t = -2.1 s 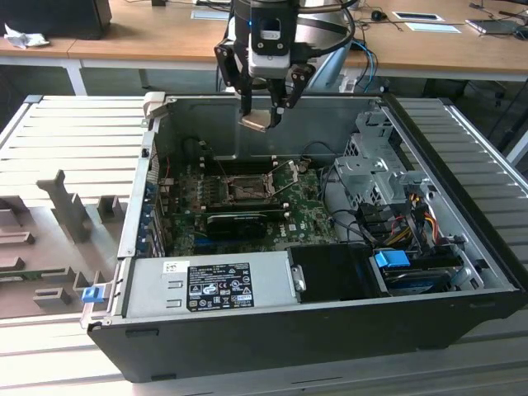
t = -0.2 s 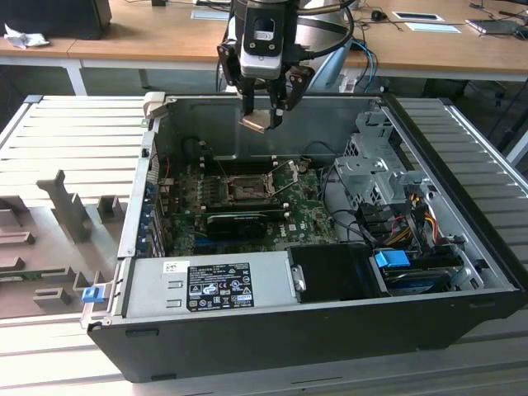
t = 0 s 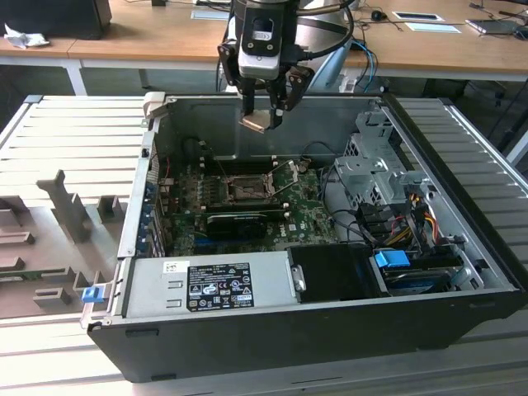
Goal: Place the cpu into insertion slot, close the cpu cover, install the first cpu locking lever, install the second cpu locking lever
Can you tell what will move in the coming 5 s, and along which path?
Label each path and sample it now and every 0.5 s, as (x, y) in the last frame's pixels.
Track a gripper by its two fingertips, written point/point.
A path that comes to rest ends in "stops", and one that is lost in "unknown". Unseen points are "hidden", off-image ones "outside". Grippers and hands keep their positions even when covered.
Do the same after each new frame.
gripper: (275, 132)/(251, 121) (275, 133)/(252, 121) (275, 133)/(252, 121) (275, 134)/(254, 122) (275, 136)/(255, 122) (275, 138)/(255, 124) (274, 140)/(255, 126) stops

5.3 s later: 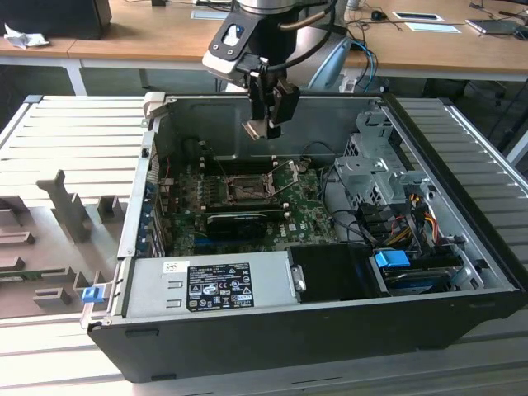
square silver CPU chip: (262, 128) (262, 129) (262, 130) (262, 131) (262, 132) (262, 133) (262, 134) (262, 135) stops
gripper: (273, 144)/(260, 127) (273, 144)/(261, 127) (273, 145)/(262, 128) (272, 146)/(263, 129) (272, 147)/(263, 130) (271, 149)/(265, 131) (271, 151)/(265, 133) (271, 152)/(265, 134) stops

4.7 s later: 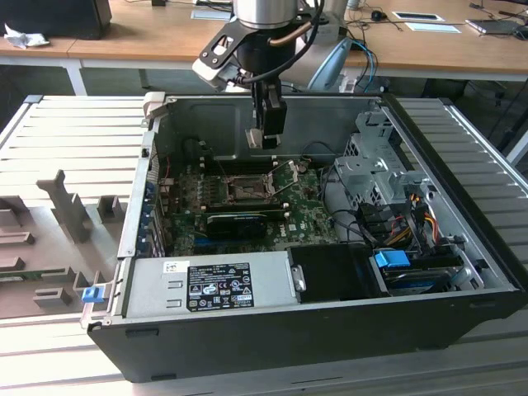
square silver CPU chip: (262, 138) (262, 139) (262, 140) (262, 142) (262, 145) (262, 148) (261, 150) (261, 152) (261, 154) (260, 157) (260, 159)
gripper: (270, 154)/(265, 137) (270, 155)/(265, 137) (270, 157)/(265, 139) (270, 158)/(264, 141) (270, 161)/(264, 143) (270, 165)/(264, 147) (269, 167)/(264, 149) (269, 168)/(264, 150) (269, 170)/(264, 153) (269, 173)/(263, 155) (269, 175)/(263, 157)

